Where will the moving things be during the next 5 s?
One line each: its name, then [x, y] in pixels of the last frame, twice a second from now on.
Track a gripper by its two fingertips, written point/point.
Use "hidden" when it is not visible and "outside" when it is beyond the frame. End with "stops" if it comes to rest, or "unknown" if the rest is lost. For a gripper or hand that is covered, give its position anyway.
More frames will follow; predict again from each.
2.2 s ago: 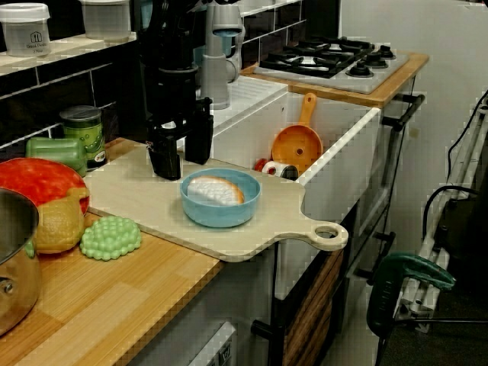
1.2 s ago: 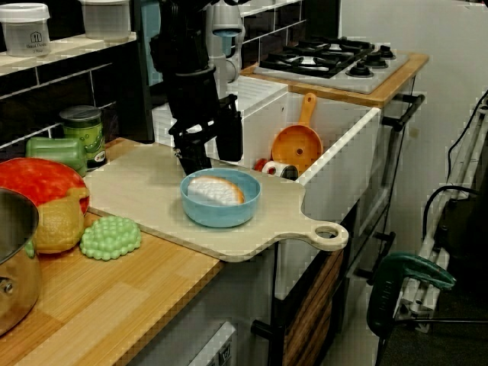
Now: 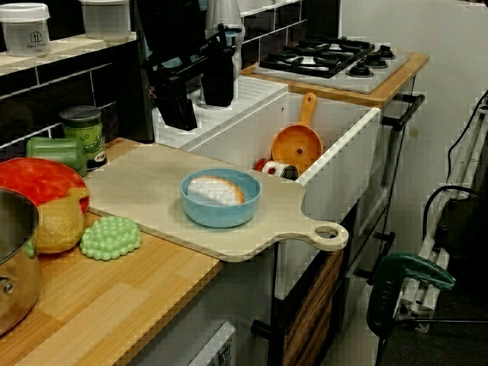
light blue bowl: [220, 197] [220, 197] [220, 197] [220, 197] [220, 197] [220, 197] [220, 197] [220, 197] [218, 194] [215, 191] [213, 188]
black robot gripper: [184, 127]/[218, 104] [206, 155]/[239, 131] [216, 177]/[248, 153] [208, 188]/[240, 166] [207, 188]/[239, 165] [202, 189]/[235, 166] [198, 192]/[231, 169] [201, 195]/[233, 172] [202, 201]/[233, 179] [202, 207]/[232, 186] [202, 203]/[229, 186]

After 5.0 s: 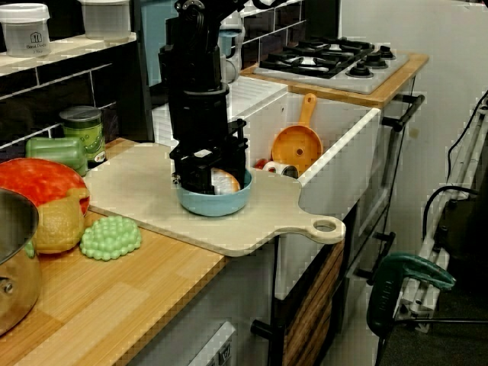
toy bread slice: [213, 184] [214, 173] [199, 146] [170, 127] [149, 135] [139, 152] [156, 177] [157, 179] [155, 180] stops
black robot gripper: [202, 203]/[229, 186] [204, 192]/[229, 177] [190, 169]/[215, 152] [161, 151]/[186, 134] [141, 159]/[166, 141] [132, 175]/[155, 157] [152, 198]/[175, 181] [156, 199]/[179, 179] [153, 194]/[174, 164] [152, 186]/[174, 152] [154, 177]/[178, 140]

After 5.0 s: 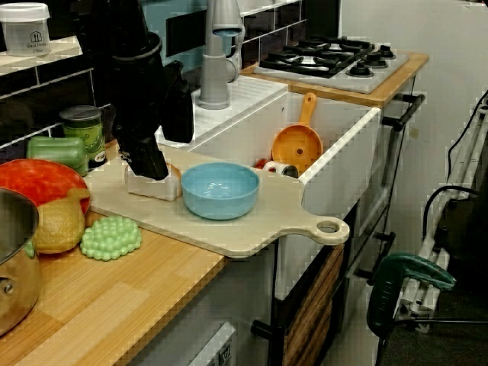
light blue bowl: [220, 191] [220, 191] [220, 191] [220, 191] [220, 191] [220, 191] [220, 191] [223, 189] [234, 181] [240, 150] [244, 104]
black robot gripper: [154, 177]/[178, 140] [164, 185]/[191, 149] [173, 192]/[203, 158] [183, 200]/[215, 167] [187, 213]/[218, 179] [191, 221]/[220, 188] [196, 225]/[220, 196] [202, 221]/[217, 203] [211, 210]/[219, 200] [215, 179]/[221, 172] [216, 133]/[222, 126]

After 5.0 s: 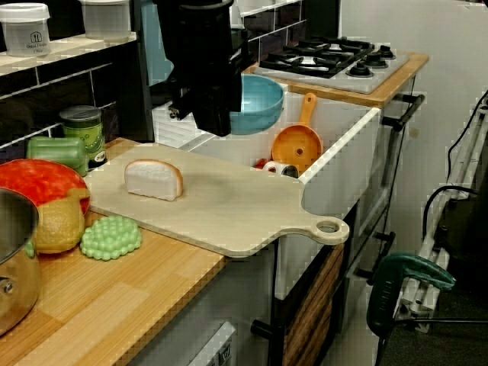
light blue bowl: [244, 104] [238, 70] [235, 44] [235, 28] [228, 57] [219, 96] [213, 127] [212, 144] [219, 155] [221, 164] [222, 171]
black robot gripper: [216, 133]/[222, 126] [207, 99]/[214, 92] [201, 72]/[208, 65] [199, 55]/[206, 48] [194, 83]/[201, 76] [189, 123]/[195, 116] [186, 153]/[192, 146] [187, 169]/[193, 162] [194, 179]/[201, 172] [195, 187]/[207, 175] [191, 193]/[213, 174]

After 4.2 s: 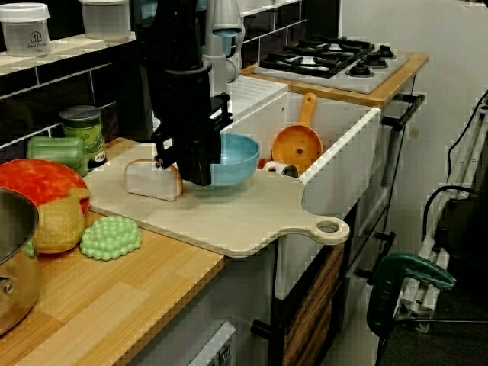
light blue bowl: [221, 159] [222, 167] [222, 174] stops
black robot gripper: [197, 183]/[204, 176] [194, 189]/[209, 175] [190, 195]/[215, 174] [191, 195]/[222, 169] [197, 191]/[229, 162] [198, 201]/[229, 168] [198, 211]/[228, 176] [198, 222]/[226, 189] [198, 233]/[225, 202] [200, 235]/[221, 210] [203, 230]/[216, 216]

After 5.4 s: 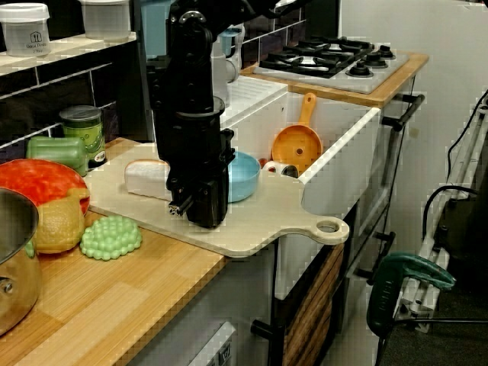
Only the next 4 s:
black robot gripper: [206, 226]/[212, 221] [201, 217]/[208, 212] [206, 201]/[212, 197] [211, 186]/[217, 183] [216, 171]/[222, 168] [214, 173]/[222, 168] [203, 180]/[218, 163] [192, 186]/[214, 158] [185, 183]/[209, 152]

